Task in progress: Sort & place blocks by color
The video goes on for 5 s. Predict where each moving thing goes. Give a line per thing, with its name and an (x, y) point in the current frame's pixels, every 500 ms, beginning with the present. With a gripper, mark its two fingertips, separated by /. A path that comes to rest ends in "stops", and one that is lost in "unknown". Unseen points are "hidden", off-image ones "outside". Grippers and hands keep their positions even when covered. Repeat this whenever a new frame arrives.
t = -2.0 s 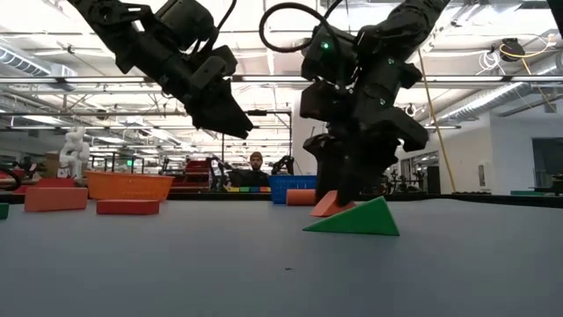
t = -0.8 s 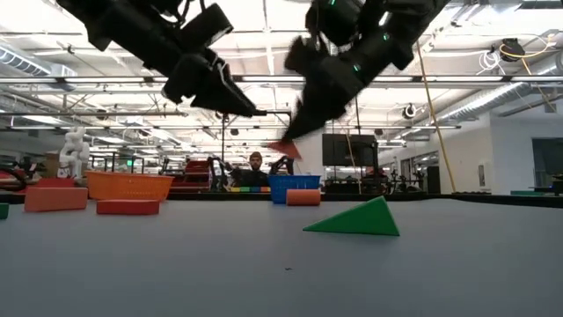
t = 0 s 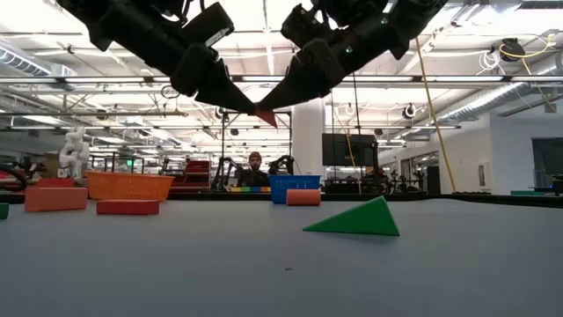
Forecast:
orange triangular block: (266, 115) (265, 114) (238, 145) (210, 152) (168, 159) hidden hidden hidden hidden hidden hidden
robot's left gripper: (256, 109)/(257, 111) (255, 112)/(255, 112) (229, 144)/(230, 147) (199, 147)/(205, 152) (151, 151)/(158, 156) (133, 154)/(152, 165) (123, 173)/(144, 178) (79, 171)/(102, 172) (60, 170)/(90, 171) (59, 176)/(81, 180) (48, 210)/(71, 213)
robot's right gripper: (264, 106)/(264, 107) (264, 106)/(264, 108) (276, 124)/(281, 120) (269, 115)/(279, 118) (268, 114)/(275, 119) (276, 123)/(281, 126) (276, 125)/(280, 126) (280, 129)/(284, 126) (281, 105)/(285, 104) stops

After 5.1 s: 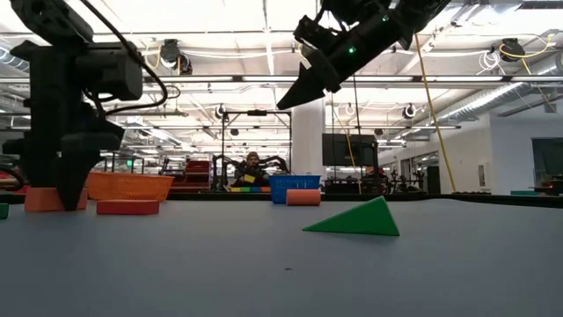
orange rectangular block: (56, 199) (91, 182) (132, 143) hidden hidden hidden hidden hidden hidden hidden hidden
flat red block: (128, 207) (128, 207) (128, 207) (128, 207) (128, 207) (128, 207) (128, 207) (128, 207) (143, 200) (178, 183) (214, 165)
robot's left gripper: (52, 210)/(71, 212) (94, 190)/(104, 190) (130, 144)/(141, 146) (128, 145)/(144, 148) (140, 149)/(161, 148) (162, 139)/(162, 129) (158, 122)/(146, 111) (143, 167)/(123, 167) (142, 200)/(121, 208) (159, 206)/(148, 211) (213, 179)/(207, 183)
robot's right gripper: (282, 106)/(286, 106) (285, 116)/(290, 115) (286, 117)/(292, 118) (301, 138)/(308, 139) (305, 142)/(311, 143) (319, 154)/(323, 151) (313, 102)/(320, 107) (322, 45)/(324, 58) (344, 26)/(341, 45) (400, 41)/(392, 64) (361, 32)/(354, 60)

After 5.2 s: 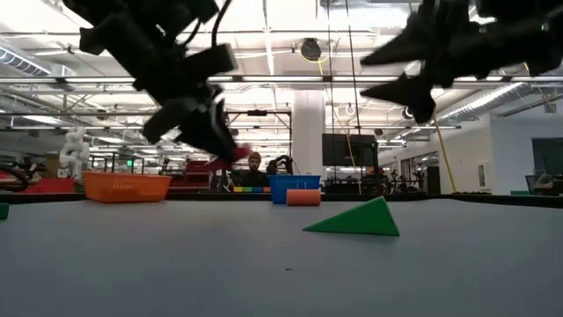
flat red block: (228, 158) (274, 95) (262, 111) (260, 113) (261, 120) (328, 125) (410, 117) hidden hidden hidden hidden
robot's left gripper: (241, 152)/(238, 158) (281, 88)/(282, 94) (270, 104)/(271, 112) (269, 99)/(269, 107) (269, 95)/(268, 109) (257, 90)/(264, 111) (260, 92)/(272, 100) (267, 100)/(279, 102) (263, 108)/(275, 111) stops
robot's right gripper: (362, 64)/(362, 92) (329, 64)/(334, 91) (283, 80)/(294, 106) (262, 96)/(274, 119) (271, 120)/(274, 124) (293, 128)/(295, 132) (449, 86)/(448, 94) outside outside outside outside

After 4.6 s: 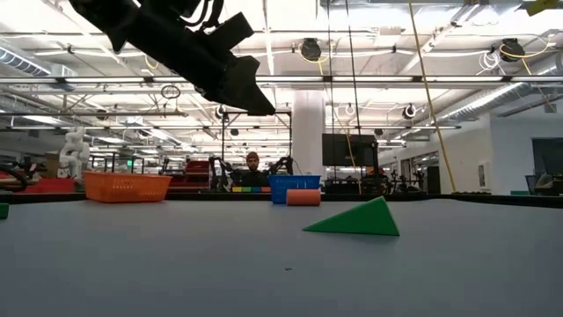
robot's left gripper: (263, 108)/(275, 111) (263, 109)/(274, 112) (263, 109)/(274, 112) (262, 111)/(273, 114) (261, 111)/(273, 114) (261, 111)/(273, 114) (264, 112)/(275, 115) (281, 110)/(287, 104) (282, 79)/(265, 54) (313, 118)/(299, 98) (337, 111)/(326, 89)
robot's right gripper: outside outside outside outside outside outside outside (553, 57)/(532, 89) (410, 62)/(402, 78) (386, 70)/(381, 82) (374, 70)/(372, 81)

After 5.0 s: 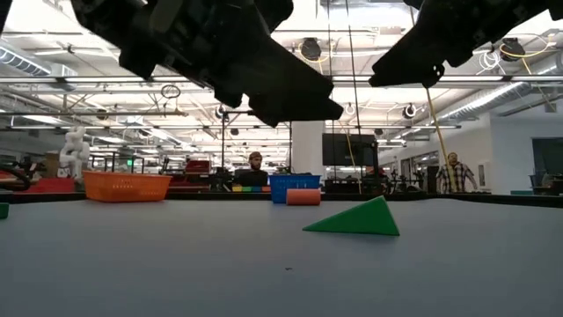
green wedge block: (358, 219) (358, 219) (358, 219) (358, 219) (358, 219) (355, 216) (328, 157) (307, 128) (300, 143) (294, 158) hidden
robot's left gripper: (337, 111)/(326, 89) (336, 118)/(323, 95) (327, 128)/(311, 108) (324, 156)/(308, 144) (362, 220)/(352, 223) (363, 224)/(361, 229) (328, 147)/(333, 147) (290, 134)/(295, 133) (296, 137)/(301, 136) (294, 161)/(299, 162) (287, 164)/(299, 165)
robot's right gripper: (374, 70)/(372, 81) (370, 71)/(368, 82) (369, 72)/(369, 84) (364, 76)/(364, 87) (367, 75)/(367, 88) (386, 84)/(383, 95) (388, 28)/(387, 39) (378, 30)/(378, 39) (364, 41)/(366, 47) (367, 52)/(369, 57) (367, 52)/(369, 57)

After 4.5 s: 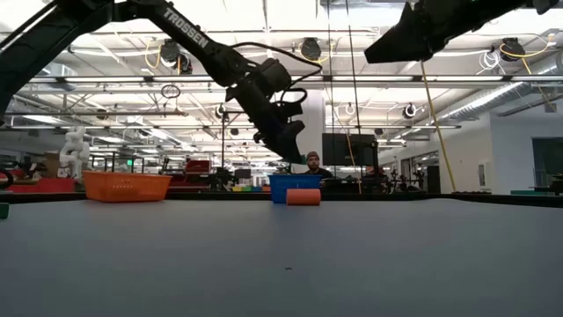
orange cylinder block: (304, 197) (304, 197) (304, 197) (304, 197) (304, 197) (304, 197) (308, 198) (342, 199) (402, 200) (471, 202) (537, 203)
robot's left gripper: (294, 161)/(299, 162) (287, 164)/(299, 165) (282, 155)/(293, 154) (295, 161)/(304, 158) (300, 170)/(308, 168) (303, 188)/(311, 189) (299, 198)/(306, 201) (312, 195)/(319, 195) (319, 185)/(331, 179) (297, 176)/(306, 174) (286, 190)/(293, 190)
robot's right gripper: (367, 52)/(369, 57) (367, 52)/(369, 57) (367, 51)/(369, 57) (361, 34)/(363, 43) (357, 15)/(358, 26) (357, 18)/(359, 28) (358, 20)/(359, 29) (358, 20)/(359, 30) (403, 102)/(401, 105) (501, 136)/(491, 143) outside/(549, 192)

